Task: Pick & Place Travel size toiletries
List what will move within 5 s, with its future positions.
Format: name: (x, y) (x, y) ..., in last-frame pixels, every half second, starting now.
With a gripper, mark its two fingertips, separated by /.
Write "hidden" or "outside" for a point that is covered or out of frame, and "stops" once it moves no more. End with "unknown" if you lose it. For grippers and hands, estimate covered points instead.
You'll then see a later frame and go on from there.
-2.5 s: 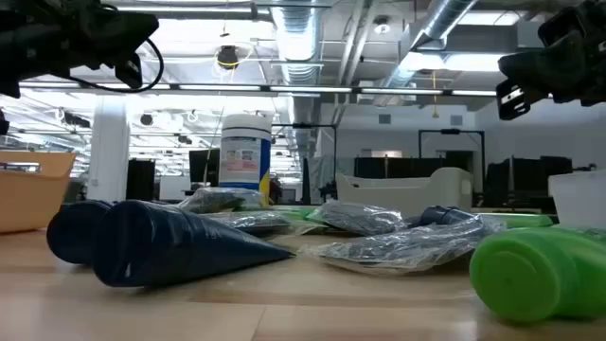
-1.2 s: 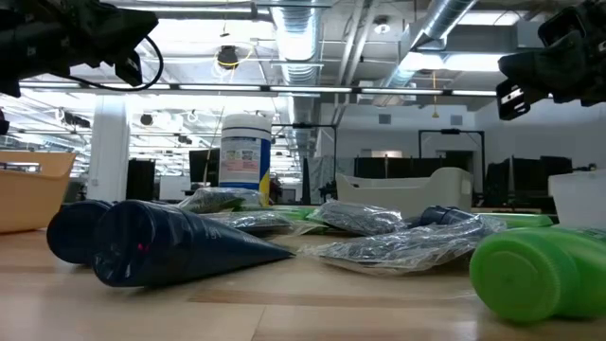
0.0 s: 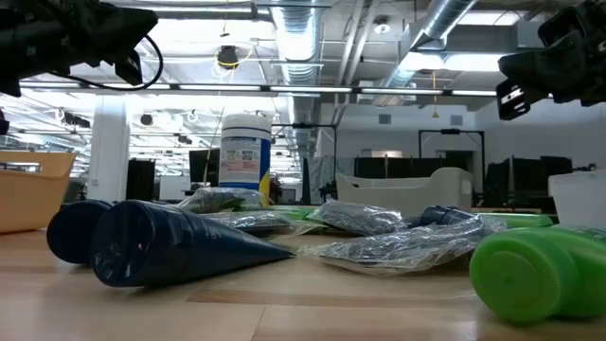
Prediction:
black round item in clear plastic bag: (358, 218) (358, 218) (358, 218) (358, 218) (358, 218) (358, 218) (358, 218) (358, 218) (358, 218) (358, 218) (370, 220)
robot's right gripper: (498, 68)/(498, 68) (493, 70)/(493, 70) (493, 54)/(493, 54) (477, 61)/(477, 64) (462, 106)/(462, 106) (466, 140)/(462, 142) (360, 151)/(360, 155) (339, 162)/(330, 165) (333, 167)/(322, 172) (341, 197)/(329, 201) (338, 204)/(328, 208)

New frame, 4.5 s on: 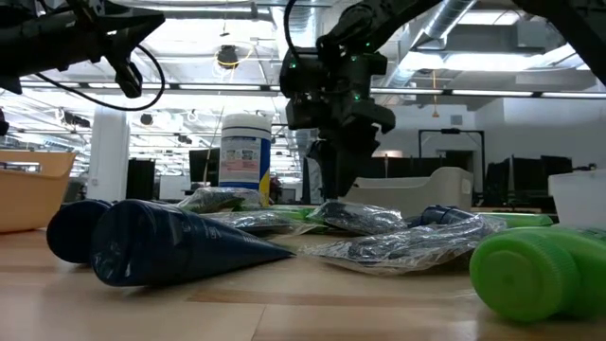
black round item in clear plastic bag: (358, 218) (370, 220) (374, 221) (374, 221) (374, 221) (374, 221) (373, 216) (374, 186) (382, 134) (493, 114) (602, 104)
robot's right gripper: (341, 197)/(329, 201) (338, 204)/(328, 208) (360, 198)/(353, 205) (387, 186)/(387, 202) (394, 202)/(394, 217) (391, 204)/(389, 215) (392, 209)/(391, 210) (366, 164)/(366, 164) (392, 101)/(392, 101) (450, 48)/(450, 48) outside

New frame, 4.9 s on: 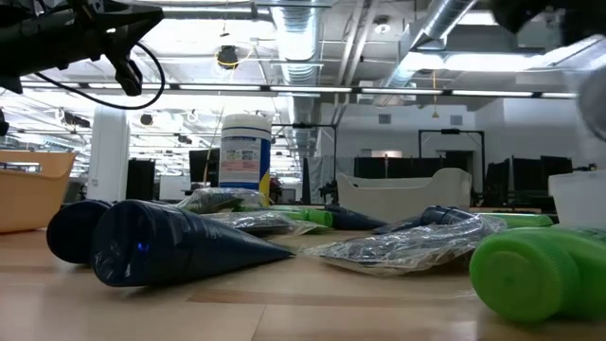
black round item in clear plastic bag: (403, 247) (403, 247) (403, 247) (403, 247) (403, 247) (403, 247) (403, 248) (403, 248) (405, 247) (409, 246) (445, 215)
robot's left gripper: (165, 15)/(164, 12) (165, 15)/(164, 12) (166, 16)/(165, 14) (170, 23)/(168, 19) (171, 27)/(166, 13) (172, 28)/(164, 9) (170, 22)/(160, 2) (166, 16)/outside stops
robot's right gripper: outside outside outside outside (462, 22)/(456, 66) (421, 84)/(401, 119) (415, 167)/(390, 192) (445, 242)/(417, 251) (436, 248)/(425, 251) (434, 244)/(434, 244) (414, 147)/(414, 147)

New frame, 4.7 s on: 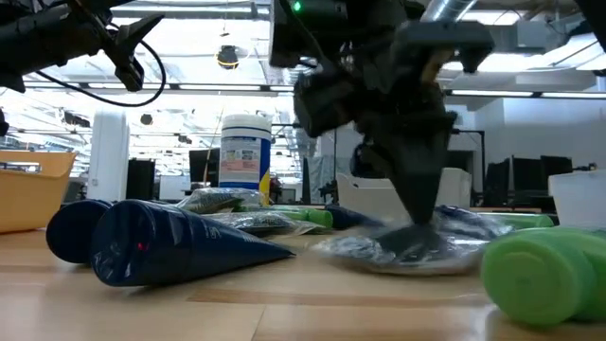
black round item in clear plastic bag: (410, 245) (468, 196) (526, 146) (572, 106) hidden hidden hidden hidden hidden hidden hidden
robot's left gripper: (165, 14)/outside (164, 11)/outside (164, 9)/outside (163, 9)/outside (163, 7)/outside (166, 9)/outside (224, 47)/(212, 12) (274, 90)/(259, 60) (270, 133)/(258, 113) (262, 189)/(249, 173) (255, 201)/(241, 187)
robot's right gripper: (426, 220)/(426, 220) (437, 110)/(437, 110) (503, 63)/(503, 63) outside outside outside outside outside stops

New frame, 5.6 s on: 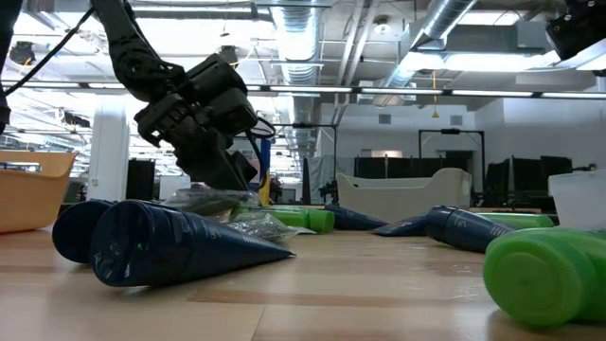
black round item in clear plastic bag: (210, 201) (223, 201) (254, 152) (277, 124) (293, 104) (299, 98) (301, 98) (300, 99) (323, 100) (433, 89) (522, 81)
robot's left gripper: (248, 197)/(243, 194) (257, 183)/(257, 183) (272, 115)/(272, 115) (282, 96)/(282, 96) (301, 65)/(301, 65) (300, 65)/(300, 65) (301, 64)/(301, 64) (301, 64)/(301, 64) (301, 64)/(301, 63) (275, 41)/(274, 30) (259, 19)/(258, 5)
robot's right gripper: outside outside (562, 109)/(574, 126) (355, 68)/(369, 93) (321, 71)/(336, 93) (313, 52)/(329, 82) (299, 76)/(318, 105) (302, 80)/(316, 102) (309, 90)/(310, 91) (353, 71)/(353, 71) (561, 61)/(561, 61)

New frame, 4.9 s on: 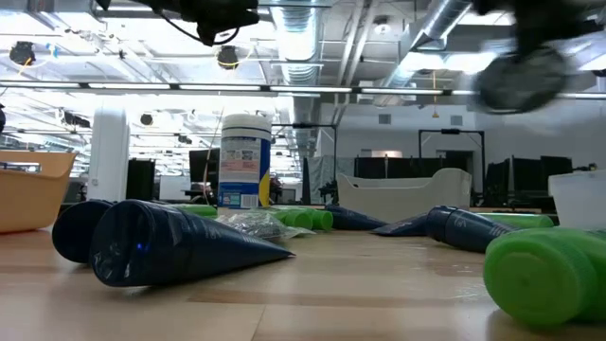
robot's left gripper: (259, 18)/(258, 4) (260, 21)/(258, 7) (260, 21)/(258, 7) (260, 22)/(259, 7) (261, 29)/(257, 8) (247, 132)/(243, 108) (251, 175)/(247, 155) (250, 218)/(249, 210) (248, 237)/(246, 233) (244, 230)/(243, 228) (245, 223)/(245, 223)
robot's right gripper: (521, 65)/(521, 65) outside outside outside outside outside outside outside outside outside outside

